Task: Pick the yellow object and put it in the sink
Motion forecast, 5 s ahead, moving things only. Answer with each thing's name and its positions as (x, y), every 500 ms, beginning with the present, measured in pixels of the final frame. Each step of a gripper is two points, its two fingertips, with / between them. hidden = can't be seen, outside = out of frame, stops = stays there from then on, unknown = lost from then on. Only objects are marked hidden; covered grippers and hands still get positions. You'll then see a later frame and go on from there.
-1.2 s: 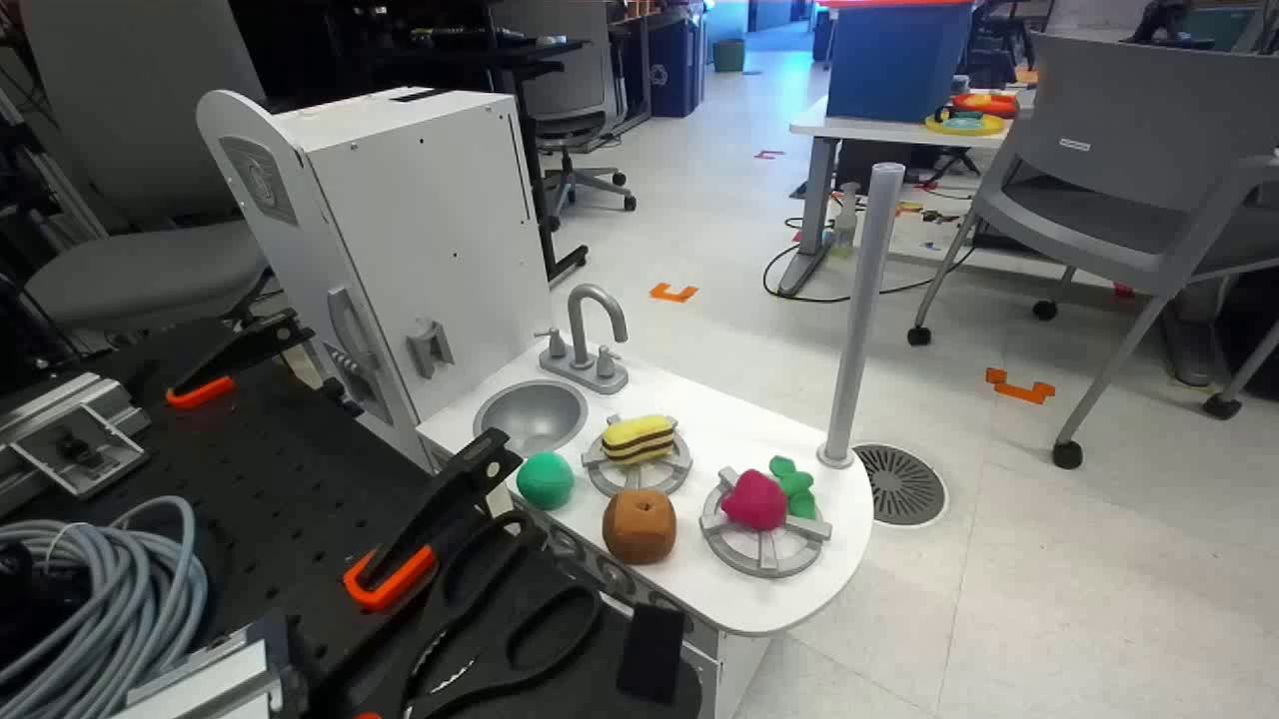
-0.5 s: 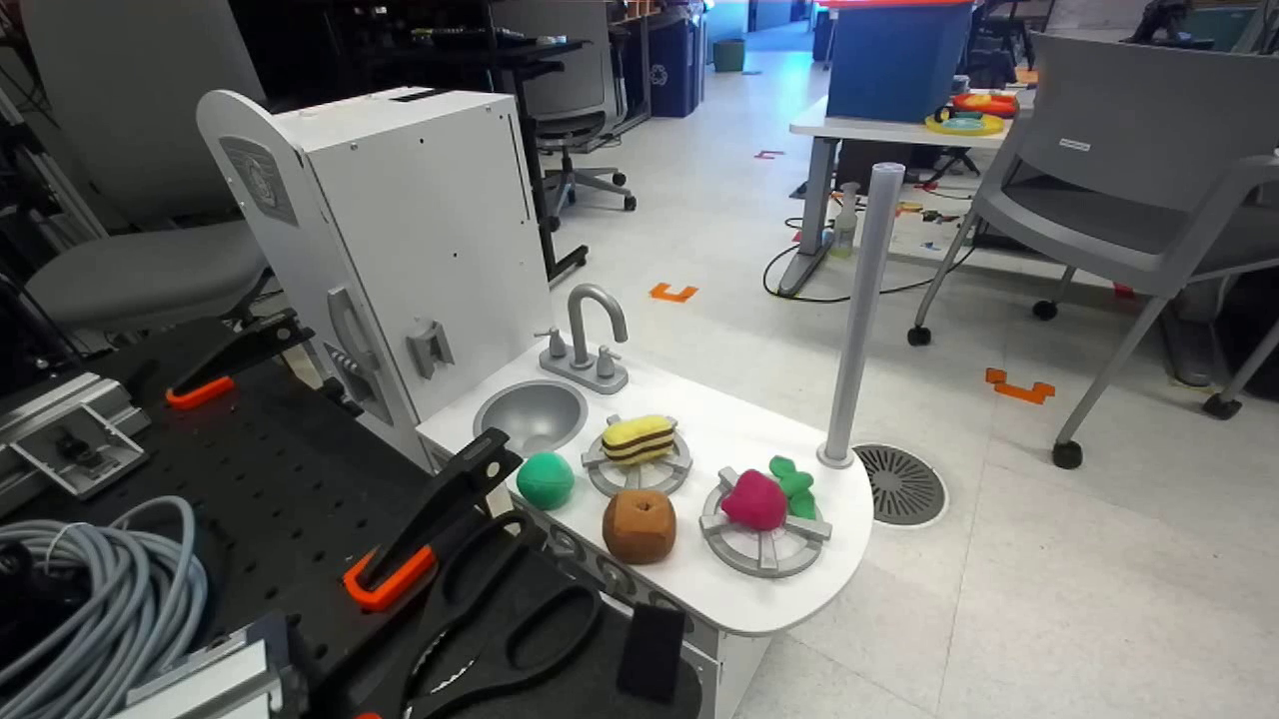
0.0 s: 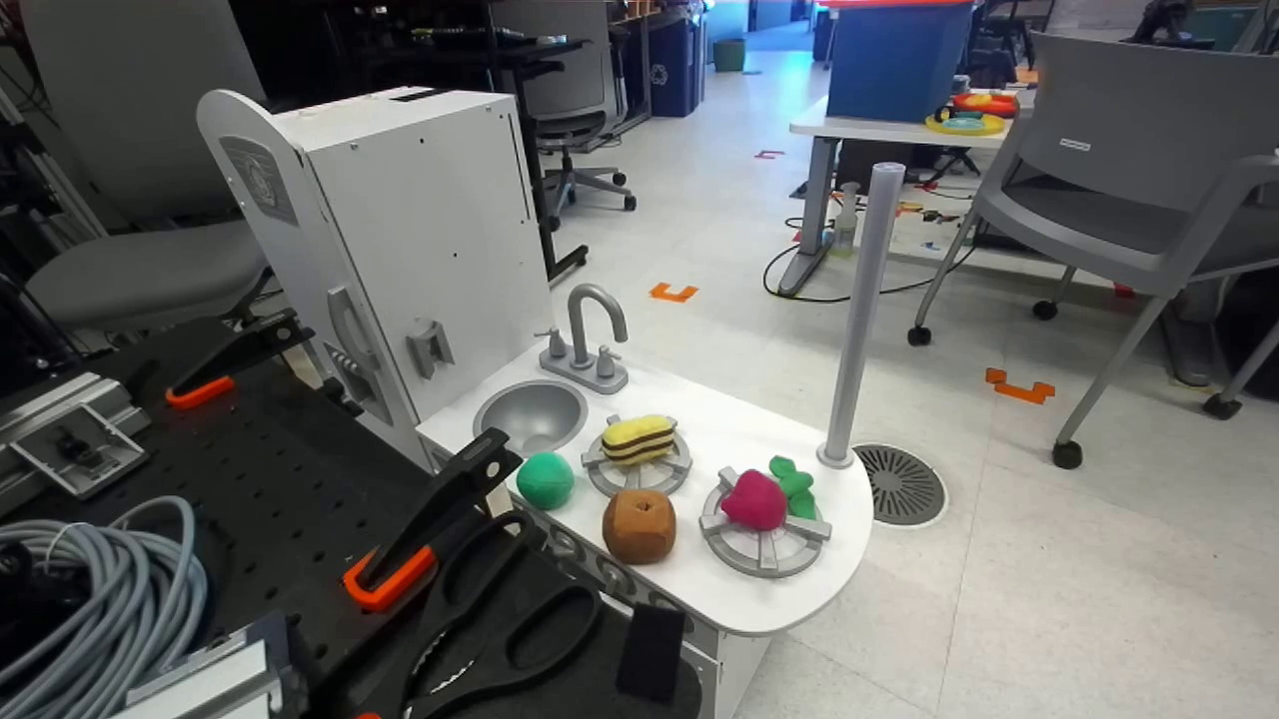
yellow striped plush cake: (637, 439) (637, 439) (637, 439) (637, 439) (637, 439) (610, 421) (582, 403) (545, 395) (538, 407) (550, 420) (540, 425)
gripper: outside (606, 42)/(515, 66) (643, 278)/(574, 262) (644, 367)/(588, 346) (649, 427)/(599, 406) (651, 452)/(619, 438) (618, 429)/(609, 426) (542, 395)/(535, 393) (535, 416)/(528, 415) (568, 430)/(555, 430) (573, 426)/(531, 427)

